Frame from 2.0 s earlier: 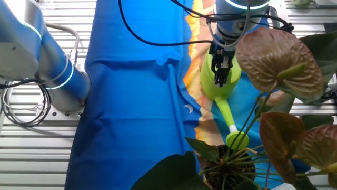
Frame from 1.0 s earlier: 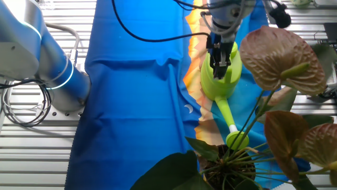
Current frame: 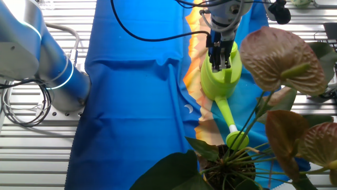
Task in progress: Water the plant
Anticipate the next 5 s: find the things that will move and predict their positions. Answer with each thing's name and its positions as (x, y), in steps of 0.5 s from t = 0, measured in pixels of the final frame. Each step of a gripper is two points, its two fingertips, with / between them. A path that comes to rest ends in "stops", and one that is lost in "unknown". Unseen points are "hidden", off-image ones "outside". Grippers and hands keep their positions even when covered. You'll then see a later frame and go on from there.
gripper: (215, 71)/(215, 71) (215, 70)/(215, 70) (215, 69)/(215, 69) (215, 68)/(215, 68) (216, 65)/(216, 65) (215, 64)/(215, 64) (215, 63)/(215, 63) (220, 57)/(220, 57) (222, 55)/(222, 55) (221, 53)/(221, 53) (220, 52)/(220, 52)

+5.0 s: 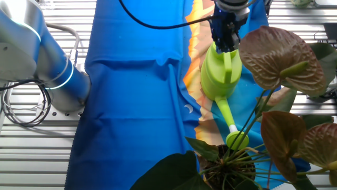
gripper: (220, 52)/(220, 52) (219, 51)/(219, 51) (219, 51)/(219, 51) (219, 50)/(219, 50) (218, 50)/(218, 50) (218, 50)/(218, 50) (215, 49)/(221, 49) (209, 48)/(227, 49) (205, 46)/(234, 47) (208, 47)/(235, 49) (210, 49)/(237, 51)

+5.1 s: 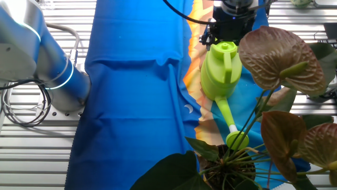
gripper: (210, 49)/(237, 51) (212, 50)/(238, 52) (210, 51)/(236, 54) (211, 53)/(237, 54) (212, 55)/(237, 54) (213, 57)/(239, 56) (214, 57)/(239, 56) (214, 58)/(239, 56) (217, 59)/(236, 58) stops

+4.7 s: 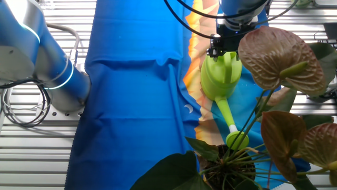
gripper: (218, 60)/(236, 59) (217, 60)/(236, 59) (218, 61)/(236, 60) (218, 61)/(236, 60) (221, 61)/(233, 60) (224, 61)/(230, 61) stops

